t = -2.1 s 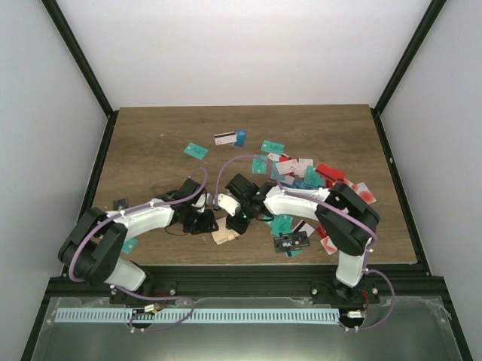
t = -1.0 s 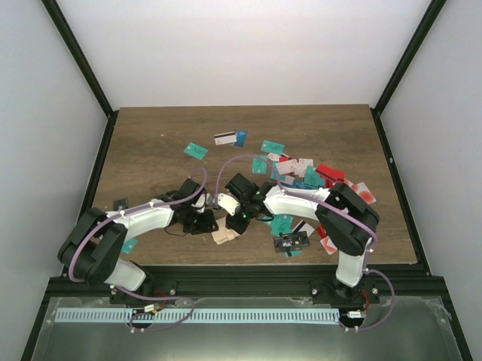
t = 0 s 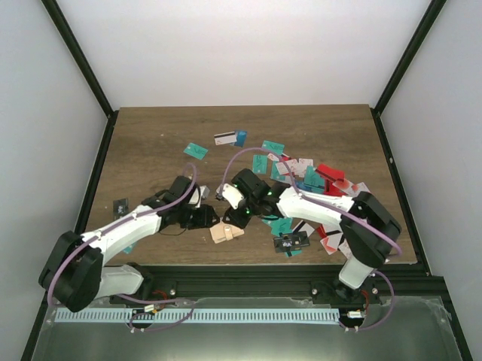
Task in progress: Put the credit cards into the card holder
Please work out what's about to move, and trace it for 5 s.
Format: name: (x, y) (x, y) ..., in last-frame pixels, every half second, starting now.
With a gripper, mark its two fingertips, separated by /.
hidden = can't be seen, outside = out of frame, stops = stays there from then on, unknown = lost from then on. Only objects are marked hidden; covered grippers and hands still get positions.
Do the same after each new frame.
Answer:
robot's left gripper: (209, 222)/(219, 221) (217, 226)/(225, 225) (223, 227)/(229, 227) stops
robot's right gripper: (224, 220)/(228, 215) (236, 222)/(239, 220) (234, 223)/(236, 222) (235, 226)/(237, 225) stops

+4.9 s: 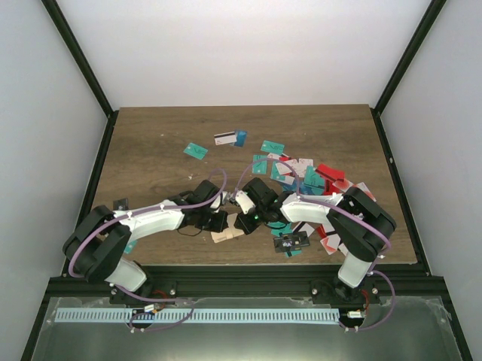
robot's left gripper: (226, 226)/(227, 226) (225, 226)/(225, 226) (225, 227)/(226, 227) (224, 228)/(225, 228) (224, 228)/(224, 228) (223, 228)/(224, 228) (224, 227)/(224, 227) (217, 237)/(219, 239) (231, 227)/(243, 237) (210, 203)/(232, 219) (159, 181)/(193, 186)
robot's right gripper: (236, 227)/(236, 226) (236, 227)/(236, 226) (236, 226)/(236, 226) (236, 226)/(236, 226) (236, 226)/(237, 226) (244, 231)/(244, 231) (244, 231)/(244, 230) (243, 239)/(243, 239) (228, 208)/(238, 202) (230, 180)/(255, 170) (273, 165)/(303, 162)

